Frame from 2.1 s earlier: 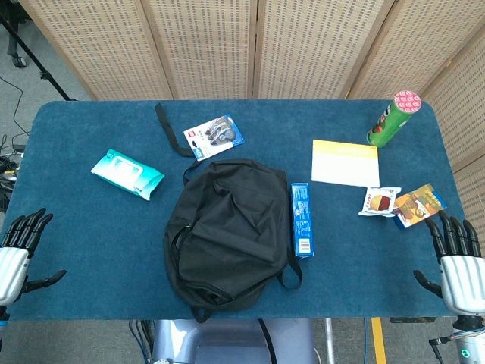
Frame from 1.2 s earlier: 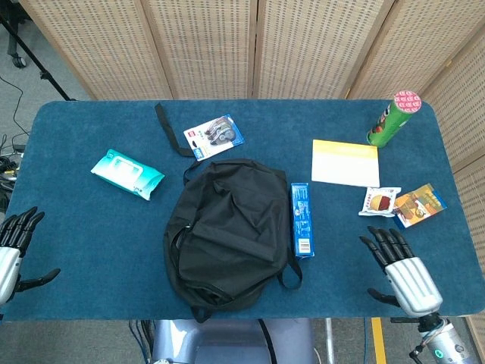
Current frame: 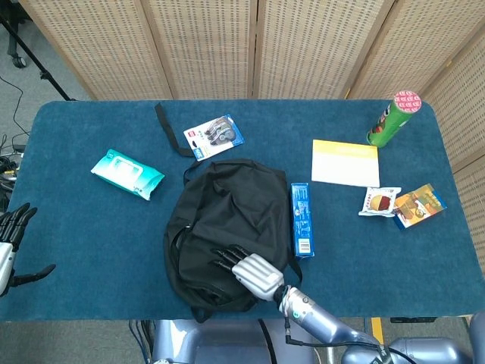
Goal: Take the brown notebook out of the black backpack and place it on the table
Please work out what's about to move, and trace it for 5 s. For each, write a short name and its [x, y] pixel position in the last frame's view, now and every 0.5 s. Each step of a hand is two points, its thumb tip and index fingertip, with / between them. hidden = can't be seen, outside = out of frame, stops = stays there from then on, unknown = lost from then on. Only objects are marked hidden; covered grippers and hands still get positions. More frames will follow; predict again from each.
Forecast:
left robot hand: [55, 265]/[37, 209] [53, 265]/[34, 208] [53, 265]/[35, 208] [65, 268]/[52, 212] [103, 275]/[107, 225] [143, 281]/[157, 244] [170, 287]/[186, 260] [193, 283]/[213, 258] [214, 274]/[234, 250] [222, 273]/[244, 249] [224, 274]/[245, 250]
right robot hand: [230, 287]/[211, 262] [219, 278]/[209, 258] [225, 267]/[217, 253] [232, 255]/[224, 239] [234, 229]/[227, 215] [236, 209]/[229, 195] [237, 207]/[230, 192] [237, 210]/[230, 195] [237, 213]/[229, 198] [233, 218]/[224, 204] [223, 221]/[214, 209]

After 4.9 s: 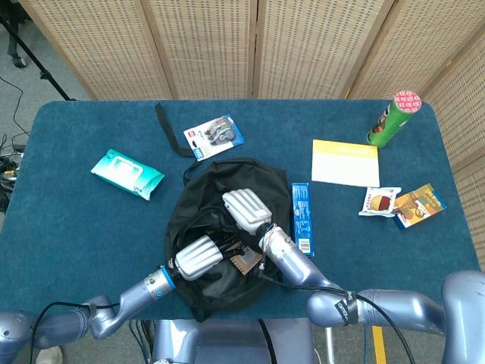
brown spiral notebook: [242, 236] [242, 236] [242, 236] [245, 231] [244, 228] [240, 228] [233, 230] [227, 233] [222, 235] [216, 240] [186, 213]
left robot hand: [223, 275]/[245, 251] [228, 269]/[245, 247] [236, 259]/[250, 241] [244, 253]/[256, 237] [242, 252]/[255, 235] [240, 254]/[250, 236] [230, 255]/[242, 240] [217, 256]/[234, 247] [203, 254]/[222, 246] [186, 258]/[215, 239] [154, 221]/[184, 211]
right robot hand: [224, 221]/[214, 209] [220, 223]/[211, 211] [220, 225]/[211, 213] [222, 224]/[214, 211] [224, 222]/[215, 209] [228, 218]/[220, 204] [241, 209]/[233, 195] [257, 198]/[251, 184] [272, 194]/[266, 179] [274, 201]/[268, 186] [277, 202]/[271, 188]

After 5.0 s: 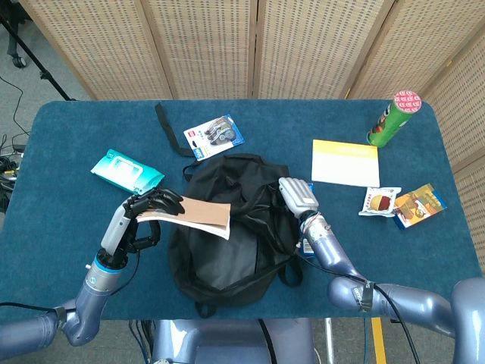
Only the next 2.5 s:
brown spiral notebook: [186, 213] [148, 187] [124, 180] [117, 194] [120, 222] [121, 228]
left robot hand: [154, 221]/[184, 211] [120, 193]/[141, 180] [103, 189]/[118, 168] [109, 204]/[111, 164] [97, 214]/[87, 161] [76, 217]/[60, 167]
right robot hand: [277, 202]/[271, 188] [274, 208]/[268, 193] [272, 212]/[265, 198] [270, 216]/[261, 202] [266, 218]/[258, 200] [310, 216]/[295, 193]

